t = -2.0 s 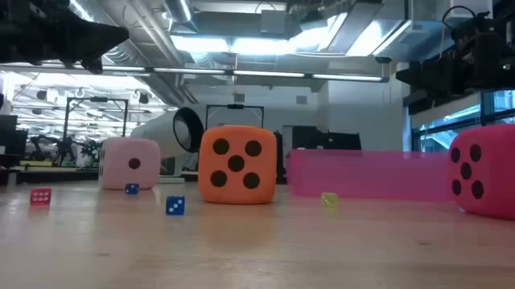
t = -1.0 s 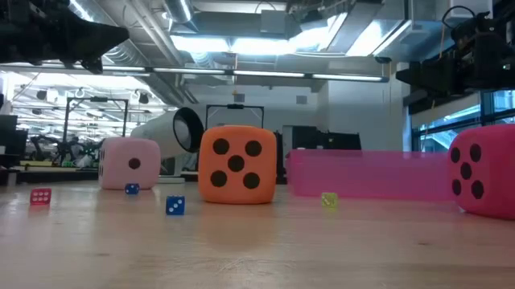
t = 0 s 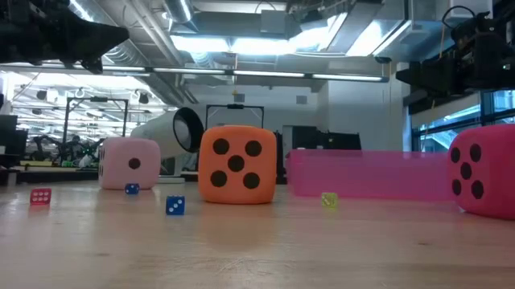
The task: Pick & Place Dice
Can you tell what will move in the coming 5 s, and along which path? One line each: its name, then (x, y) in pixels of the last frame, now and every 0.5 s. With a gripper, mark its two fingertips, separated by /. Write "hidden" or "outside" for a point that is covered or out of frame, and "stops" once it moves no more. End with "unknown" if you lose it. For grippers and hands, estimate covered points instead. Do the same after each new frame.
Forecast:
robot's left gripper: (130, 44)/(129, 43) (130, 44)/(129, 43) (130, 44)/(129, 43) (130, 44)/(129, 43) (130, 44)/(129, 43) (129, 35)/(129, 35) (131, 12)/(129, 9) (155, 34)/(154, 30) (157, 69)/(163, 63) (151, 90)/(161, 89) (147, 107)/(155, 104)
robot's right gripper: (396, 76)/(396, 76) (396, 76)/(396, 76) (396, 76)/(396, 76) (396, 76)/(396, 76) (396, 76)/(396, 76) (399, 72)/(398, 72) (396, 72)/(396, 72) (399, 47)/(399, 48) (397, 53)/(399, 60) stops

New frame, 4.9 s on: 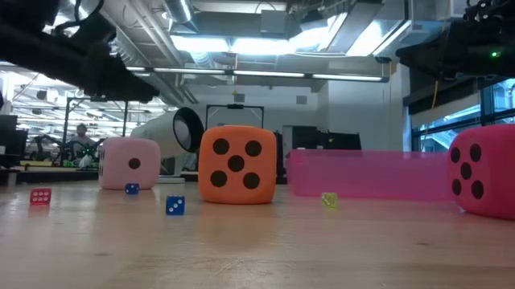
robot's left gripper: (152, 99)/(158, 95) (137, 129)/(147, 125) (139, 134)/(150, 133) (146, 121)/(157, 121) (145, 121)/(156, 123) (150, 116)/(157, 122) (153, 128)/(153, 120) (152, 123)/(157, 121) (148, 123)/(157, 123) (144, 125)/(158, 121) (137, 135)/(150, 134)

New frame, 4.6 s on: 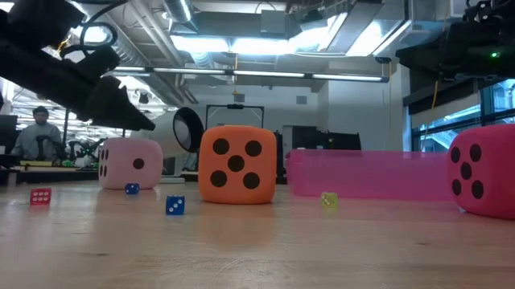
large light pink die: (131, 164) (132, 163) (132, 163) (133, 164) (132, 164) (131, 164) (132, 164) (132, 163) (132, 161) (136, 159) (153, 139)
robot's left gripper: (142, 128)/(155, 126) (138, 137)/(149, 135) (137, 136)/(149, 133) (137, 133)/(147, 131) (131, 140)/(141, 139) (132, 142)/(138, 142) (134, 141)/(135, 146) (135, 140)/(132, 148) (125, 154)/(124, 156) (132, 147)/(131, 147) (147, 128)/(147, 123)

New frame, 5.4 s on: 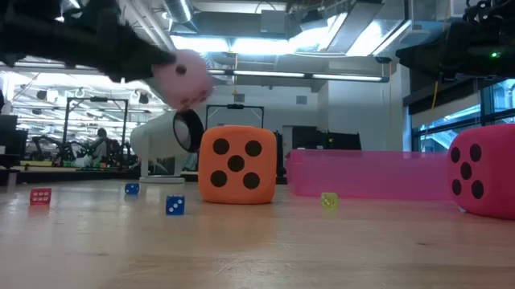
large light pink die: (180, 79) (230, 93) (281, 113) (304, 136) (305, 149) (304, 151) (303, 154) (301, 156) (299, 163) (299, 170) (299, 170)
translucent pink bin: (370, 174) (370, 174) (370, 174) (369, 174) (367, 174) (366, 174) (365, 174) (364, 174) (361, 174) stops
robot's left gripper: (170, 64)/(172, 50) (222, 56)/(229, 49) (278, 98)/(289, 98) (309, 116)/(321, 120) (301, 131)/(311, 137) (301, 130)/(311, 137) (301, 130)/(311, 137) (301, 131)/(311, 137) (301, 129)/(312, 135) (299, 115)/(311, 124) (262, 85)/(274, 94)
robot's right gripper: (396, 54)/(400, 61) (396, 54)/(400, 61) (396, 54)/(400, 61) (396, 54)/(400, 61) (396, 54)/(400, 61) (394, 46)/(396, 55) (353, 69)/(358, 77) (302, 120)/(311, 119) (301, 145)/(310, 140) (302, 146)/(311, 141) (306, 109)/(313, 107)

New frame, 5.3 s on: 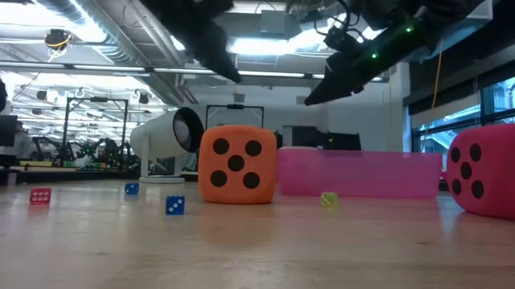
robot's left gripper: (233, 68)/(241, 72) (193, 35)/(194, 29) (185, 25)/(182, 14) (185, 25)/(182, 11) (184, 25)/(180, 7) (184, 25)/(179, 7) (185, 28)/(180, 11) (188, 34)/(183, 19) (189, 33)/(186, 18) stops
robot's right gripper: (305, 105)/(312, 104) (301, 100)/(307, 101) (299, 99)/(308, 100) (302, 103)/(307, 100) (378, 66)/(362, 89) (496, 52)/(449, 97) outside/(485, 119) outside/(502, 141) outside/(496, 142) outside/(497, 142) outside/(503, 142)

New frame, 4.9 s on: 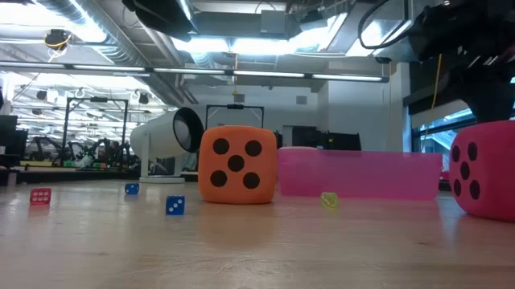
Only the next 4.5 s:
large hot pink die: (499, 171) (498, 171) (497, 170) (495, 171) (477, 160) (407, 127) (324, 98) (311, 118) (307, 137) (306, 154)
robot's left gripper: (190, 32)/(187, 17) (190, 32)/(187, 17) (190, 32)/(187, 17) (190, 32)/(187, 17) (190, 32)/(187, 17) (190, 32)/(187, 17) (190, 32)/(187, 17) (205, 33)/(207, 24) (230, 45)/(236, 39) (244, 56)/(250, 45)
robot's right gripper: outside/(503, 142) outside/(492, 150) outside/(484, 158) outside/(474, 158) outside/(468, 155) (407, 59)/(364, 71) (333, 85)/(319, 82) (320, 111)/(307, 110) (315, 121)/(301, 122) (314, 139)/(299, 137)

